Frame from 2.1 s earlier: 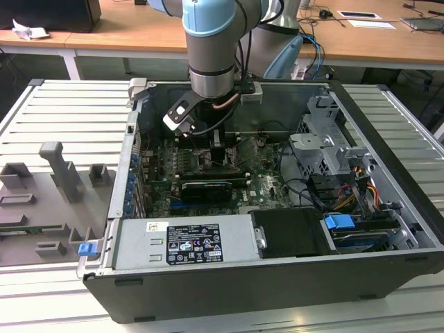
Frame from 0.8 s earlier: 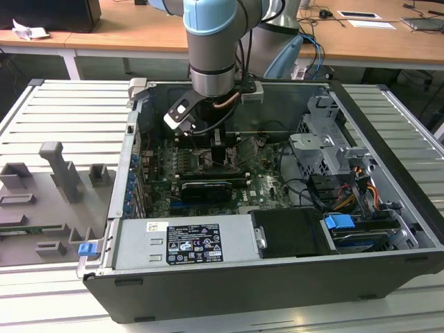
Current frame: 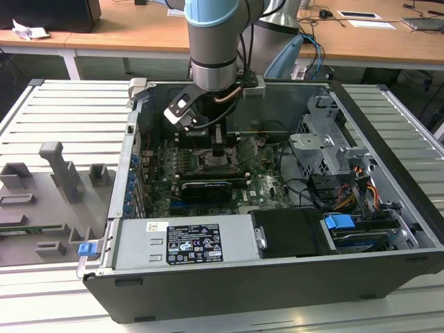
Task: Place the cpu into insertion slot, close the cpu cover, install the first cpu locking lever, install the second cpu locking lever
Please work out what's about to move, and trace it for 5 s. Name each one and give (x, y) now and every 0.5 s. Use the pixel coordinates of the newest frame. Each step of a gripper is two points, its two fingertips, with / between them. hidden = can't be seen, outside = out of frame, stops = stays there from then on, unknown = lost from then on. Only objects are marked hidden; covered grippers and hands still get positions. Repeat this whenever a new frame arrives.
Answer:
gripper: (219, 159)/(218, 156) (219, 156)/(219, 156) (219, 156)/(219, 155) (219, 155)/(219, 155) (219, 154)/(219, 154) (219, 152)/(219, 152) stops

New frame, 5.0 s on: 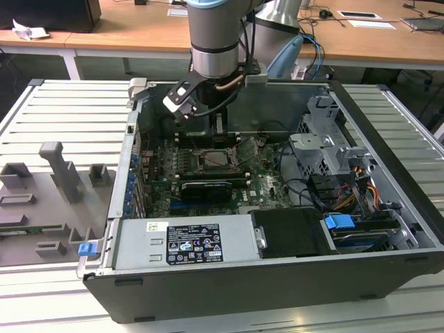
gripper: (219, 150)/(219, 149) (219, 149)/(219, 149) (219, 149)/(219, 148) (219, 148)/(219, 148) (220, 146)/(220, 146) (220, 143)/(220, 143) (222, 140)/(222, 140) (225, 139)/(225, 139) (227, 138)/(227, 138) (229, 138)/(229, 138) (233, 138)/(233, 138)

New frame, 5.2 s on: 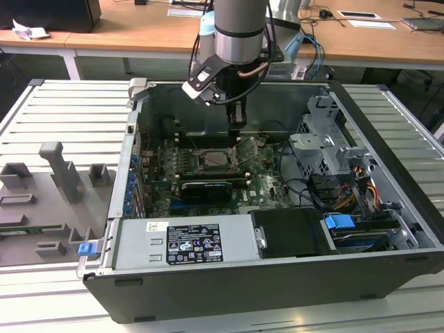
gripper: (234, 138)/(234, 138) (236, 138)/(236, 138) (236, 138)/(236, 138) (237, 138)/(237, 138) (241, 138)/(241, 138) (242, 138)/(242, 138) (243, 138)/(243, 138) (244, 138)/(244, 138) stops

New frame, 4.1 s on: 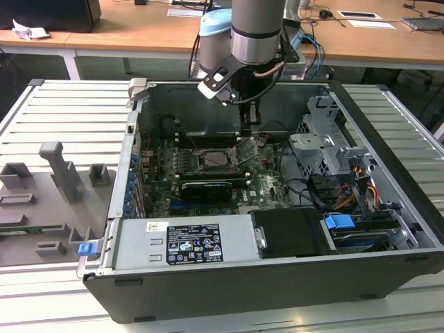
gripper: (245, 138)/(245, 138) (246, 138)/(246, 138) (247, 138)/(247, 138) (248, 138)/(248, 138) (249, 138)/(249, 137) (250, 138)/(250, 137) (251, 138)/(251, 137) (253, 138)/(252, 137) (254, 138)/(254, 137) (256, 138)/(256, 137) (259, 138)/(259, 138)

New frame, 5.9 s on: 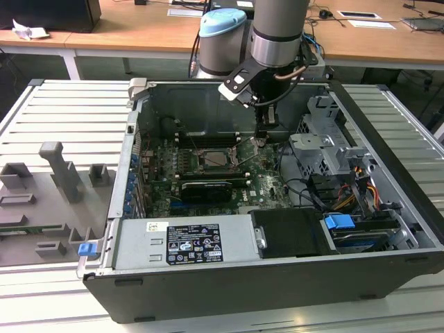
metal CPU socket cover: (246, 151) (246, 151) (246, 151) (246, 151) (246, 151) (246, 151) (246, 151) (244, 150) (243, 149) (236, 149) (228, 151)
gripper: (261, 139)/(260, 138) (261, 139)/(261, 139) (261, 139)/(261, 139) (262, 139)/(262, 139) (263, 139)/(263, 139) (264, 140)/(264, 140) (265, 142)/(265, 142) (265, 146)/(265, 146) (259, 148)/(259, 148) (252, 148)/(252, 148) (241, 149)/(241, 148)

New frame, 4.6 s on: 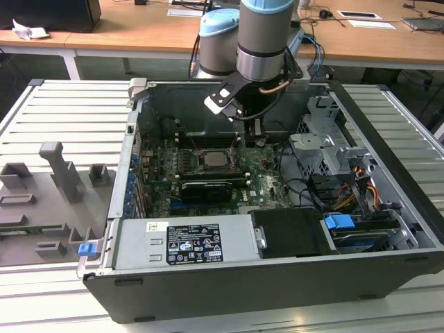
metal CPU socket cover: (234, 148) (226, 152) (217, 158) stops
gripper: (250, 148)/(250, 148) (239, 149)/(239, 148) (227, 151)/(227, 151) (221, 154)/(221, 154) (216, 154)/(216, 154) (215, 154)/(215, 154) (215, 153)/(215, 153) (215, 152)/(215, 152) (215, 150)/(215, 150) (215, 145)/(215, 145) (215, 145)/(215, 145)

